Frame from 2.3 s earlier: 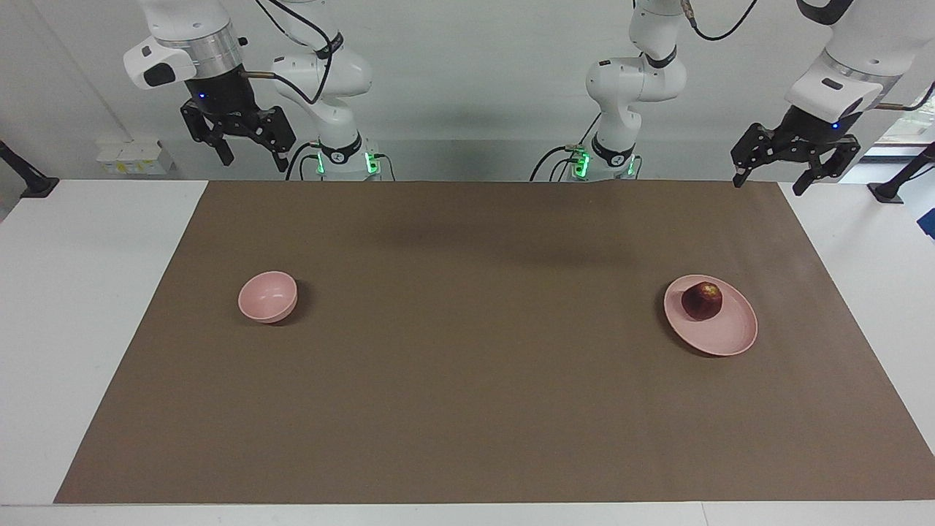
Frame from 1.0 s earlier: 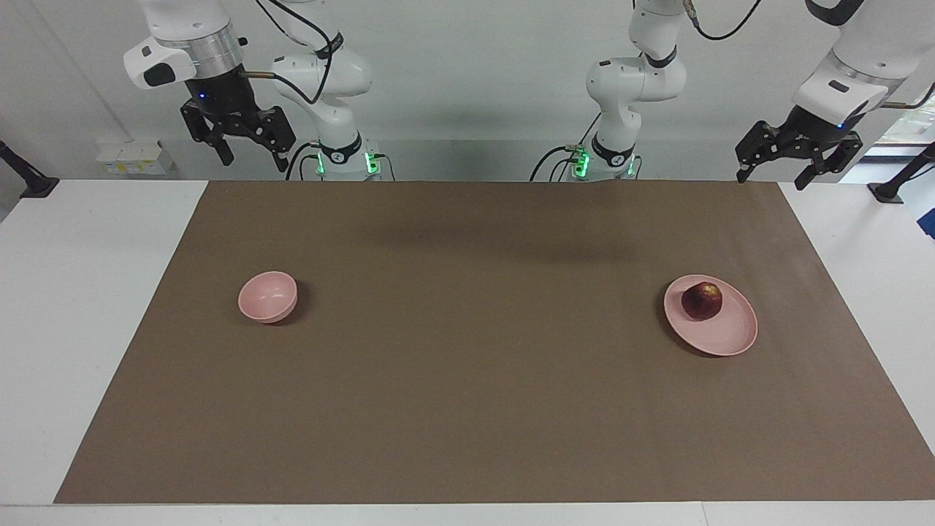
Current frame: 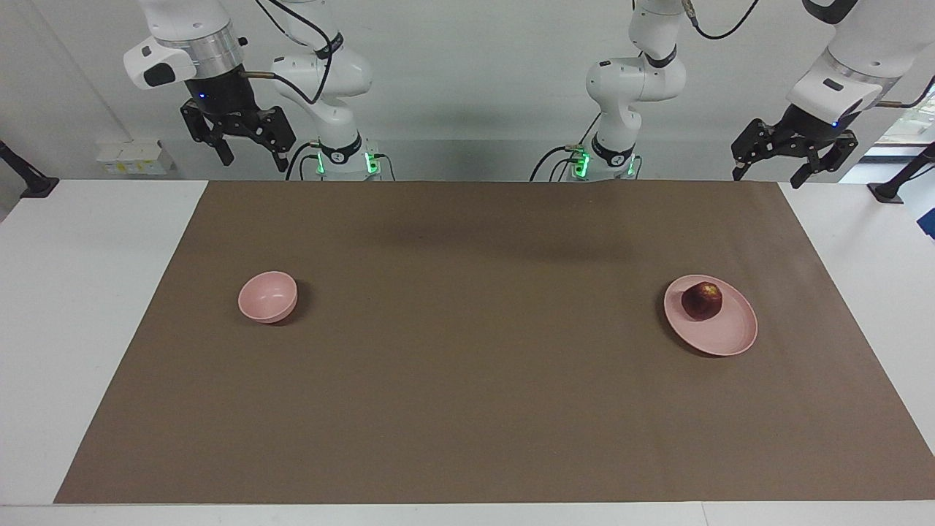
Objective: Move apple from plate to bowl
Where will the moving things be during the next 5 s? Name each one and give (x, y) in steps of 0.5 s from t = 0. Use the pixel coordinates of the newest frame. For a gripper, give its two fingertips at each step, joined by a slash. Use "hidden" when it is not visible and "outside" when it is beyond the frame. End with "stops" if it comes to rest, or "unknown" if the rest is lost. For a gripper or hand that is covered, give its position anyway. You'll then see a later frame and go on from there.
dark red apple: (701, 301) (701, 301) (701, 301) (701, 301) (701, 301) (701, 301) (701, 301) (706, 302) (716, 304) (676, 306) (625, 303)
robot's left gripper: (739, 177)/(793, 183) (744, 180)/(799, 186) (739, 218)/(793, 224) (735, 253)/(786, 259) (706, 292)/(752, 297) (687, 304)/(729, 309) (685, 305)/(723, 309) (692, 306)/(723, 311) (705, 306)/(738, 312) (663, 308)/(693, 316) (615, 304)/(637, 314)

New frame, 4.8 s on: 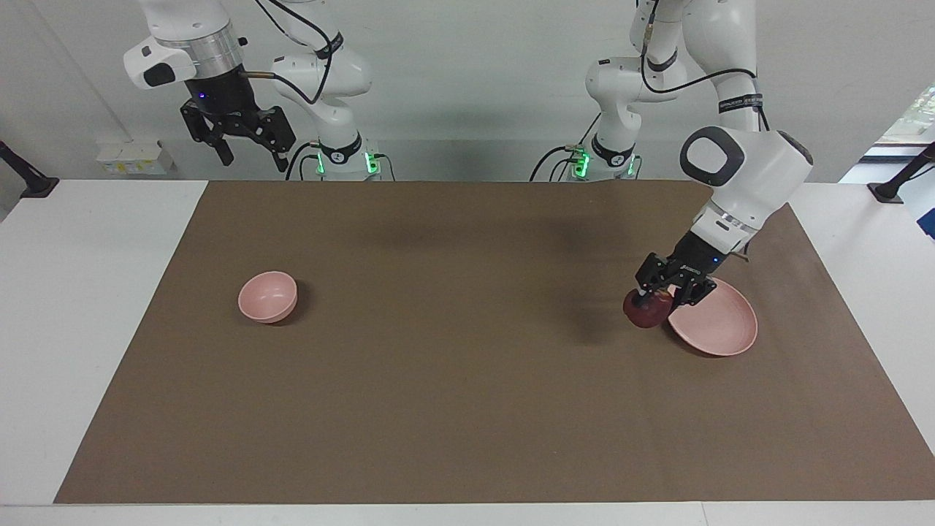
dark red apple: (647, 307) (594, 298) (571, 288) (558, 280) (537, 269) (516, 259) (504, 259) (500, 257) (492, 252) (486, 253) (458, 264)
robot's left gripper: (635, 306)/(660, 316) (586, 297)/(604, 310) (564, 284)/(581, 300) (546, 271)/(563, 289) (528, 261)/(545, 281) (508, 252)/(526, 272) (495, 251)/(515, 271) (490, 249)/(510, 271) (475, 244)/(496, 264) (473, 245)/(496, 266) (479, 243)/(513, 270)
robot's right gripper: (231, 162)/(283, 168) (231, 162)/(283, 168) (231, 162)/(283, 168) (228, 162)/(279, 168) (262, 204)/(307, 207) (397, 263)/(421, 280) (448, 249)/(456, 282) (468, 242)/(476, 277) (481, 237)/(491, 270) (483, 241)/(491, 269) (459, 253)/(468, 277)

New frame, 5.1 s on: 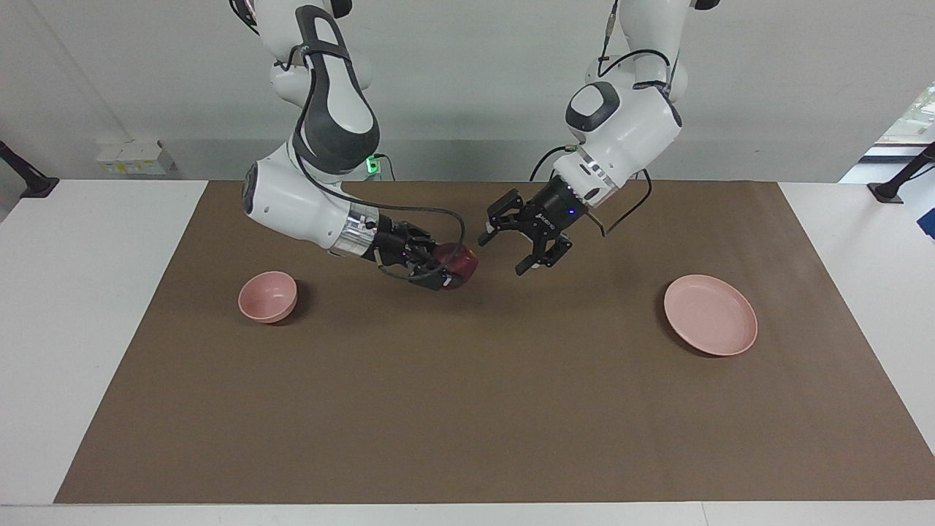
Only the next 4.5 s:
dark red apple: (453, 266) (364, 295) (275, 298) (268, 294) (263, 299) (266, 300) (272, 298) stops
robot's left gripper: (482, 245)/(516, 272) (533, 266)/(573, 288) (578, 263)/(621, 280) (625, 253)/(670, 266) (658, 233)/(709, 244) (698, 187)/(753, 196) (715, 157)/(772, 164) stops
robot's right gripper: (449, 259)/(459, 281) (357, 292)/(383, 302) (264, 297)/(294, 300) (255, 290)/(286, 293) (253, 296)/(284, 299) (248, 298)/(287, 302) (230, 285)/(274, 290) (220, 204)/(269, 210) (200, 161)/(251, 167) (199, 170)/(251, 176)

